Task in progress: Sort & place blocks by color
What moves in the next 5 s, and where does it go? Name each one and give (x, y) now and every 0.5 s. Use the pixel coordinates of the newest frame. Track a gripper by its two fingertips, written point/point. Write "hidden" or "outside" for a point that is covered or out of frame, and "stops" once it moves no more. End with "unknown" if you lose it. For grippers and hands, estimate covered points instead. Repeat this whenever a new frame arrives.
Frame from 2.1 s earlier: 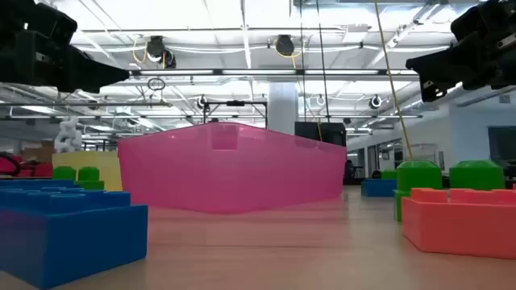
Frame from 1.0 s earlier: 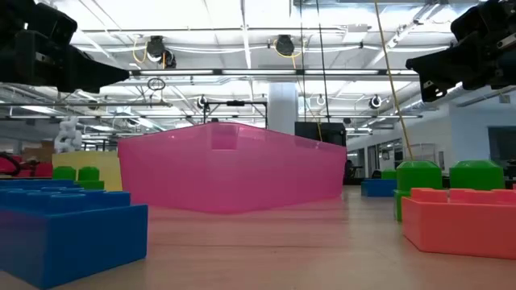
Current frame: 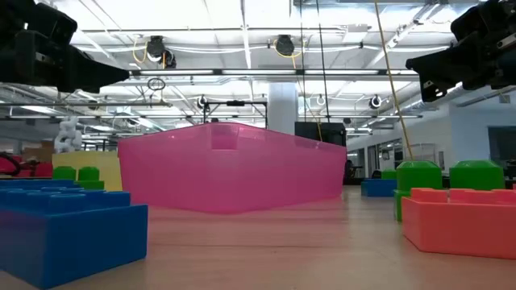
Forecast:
robot's left gripper: (129, 75)/(128, 75) (129, 75)/(128, 75) (129, 75)/(128, 75) (129, 75)/(128, 75) (129, 75)/(128, 75) (129, 75)/(128, 75) (129, 75)/(129, 75) (132, 64)/(132, 63) (136, 101)/(136, 91) (122, 118)/(126, 112) (63, 143)/(69, 147)
robot's right gripper: (414, 69)/(414, 69) (414, 69)/(414, 69) (414, 69)/(414, 69) (414, 69)/(414, 69) (413, 69)/(413, 69) (414, 69)/(414, 69) (413, 64)/(413, 64) (413, 63)/(413, 63) (400, 72)/(400, 72) (395, 82)/(395, 82) (395, 86)/(395, 86)

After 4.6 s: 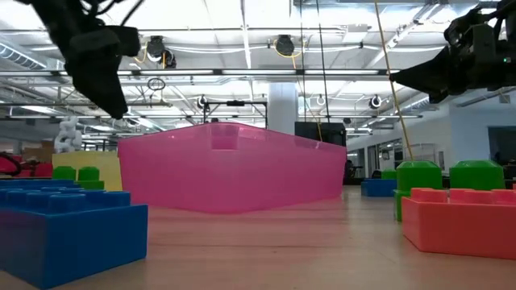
robot's left gripper: (122, 120)/(127, 114) (57, 147)/(64, 152) (63, 156)/(79, 162) (56, 178)/(73, 183) (54, 178)/(70, 183) (55, 179)/(71, 183) (100, 150)/(112, 149) (119, 125)/(127, 125) (132, 100)/(142, 96) (145, 96)/(155, 90) (145, 96)/(156, 90)
robot's right gripper: (395, 84)/(395, 84) (396, 86)/(396, 86) (396, 86)/(396, 86) (396, 86)/(396, 86) (396, 86)/(396, 86) (395, 82)/(395, 82) (372, 84)/(374, 87) (335, 105)/(334, 106) (380, 135)/(371, 138) (415, 159)/(400, 161) (406, 181)/(394, 180)

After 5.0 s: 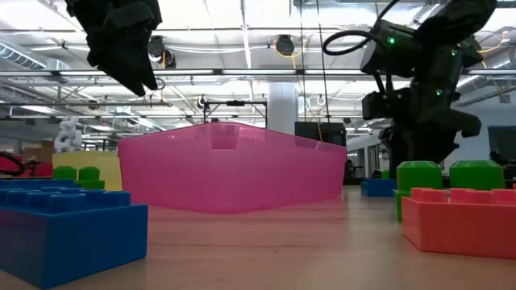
blue block: (385, 188) (393, 169) (402, 150) (415, 126) (450, 78) hidden hidden hidden hidden hidden hidden
robot's left gripper: (145, 96)/(156, 90) (146, 95)/(157, 89) (148, 93)/(160, 89) (152, 101)/(166, 96) (158, 98)/(172, 91) (162, 96)/(176, 88) (162, 97)/(175, 86) (162, 96)/(175, 87) (164, 95)/(177, 85) (204, 57)/(213, 41) (205, 56)/(210, 36)
robot's right gripper: (406, 181)/(394, 180) (399, 184)/(389, 181) (411, 183)/(402, 181) (422, 118)/(412, 120) (459, 83)/(443, 90) outside outside outside outside outside/(469, 11) (506, 78)/(449, 103)

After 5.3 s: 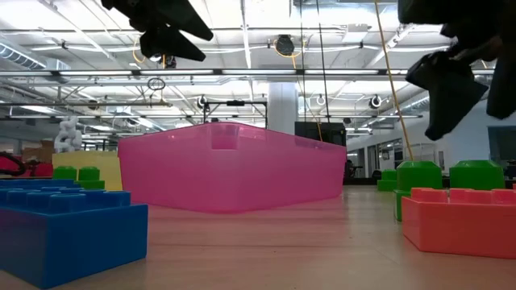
green block: (453, 193) (453, 193) (453, 193) (453, 193) (450, 192) (319, 79) (276, 103) (272, 110) hidden hidden hidden
robot's left gripper: (205, 58)/(212, 38) (204, 59)/(211, 37) (200, 63)/(207, 43) (201, 61)/(209, 40) (202, 59)/(210, 38) (200, 63)/(208, 46) (177, 98)/(190, 94) (175, 107)/(187, 106) (177, 129)/(186, 129) (176, 168)/(181, 170) (183, 189)/(185, 192)
robot's right gripper: (490, 97)/(438, 122) (438, 62)/(400, 95) (478, 126)/(433, 139) (494, 192)/(438, 182) (471, 202)/(447, 195) (329, 92)/(324, 93) (286, 113)/(284, 113) (279, 128)/(277, 129) (269, 120)/(267, 124) stops

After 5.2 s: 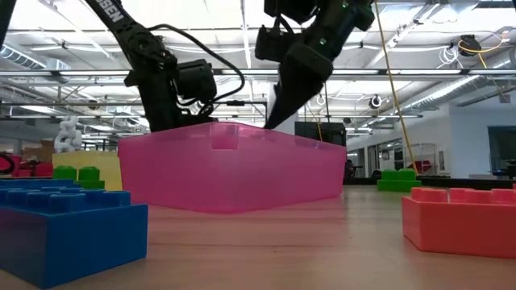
red block: hidden hidden (146, 115) (124, 140) (122, 143) hidden hidden hidden hidden hidden hidden
robot's left gripper: (183, 190)/(184, 195) (189, 129)/(191, 129) (139, 120)/(143, 123) (121, 149)/(125, 151) (119, 146)/(131, 153) (133, 124)/(143, 127) (197, 87)/(204, 79) (191, 73)/(194, 57) (175, 82)/(175, 63) stops
robot's right gripper: (273, 125)/(271, 128) (280, 139)/(278, 140) (283, 150)/(281, 150) (267, 118)/(267, 123) (267, 104)/(270, 108) (272, 92)/(278, 92) (300, 87)/(305, 88) (339, 89)/(344, 94) (351, 105)/(358, 108) (345, 99)/(352, 102) (330, 104)/(337, 105)

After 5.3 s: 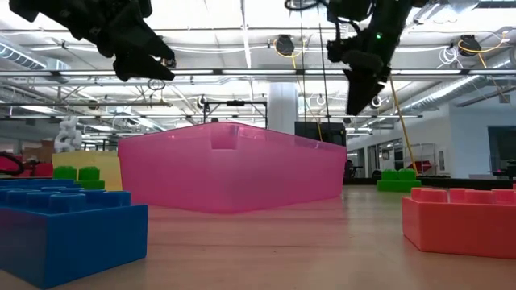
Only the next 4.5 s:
robot's right gripper: (349, 112)/(355, 112) (364, 117)/(371, 119) (377, 127)/(385, 128) (387, 136)/(395, 136) (390, 139)/(397, 139) (390, 139)/(397, 139) (390, 139)/(398, 139) (399, 157)/(408, 155) (404, 176)/(414, 171) (401, 175)/(406, 172)

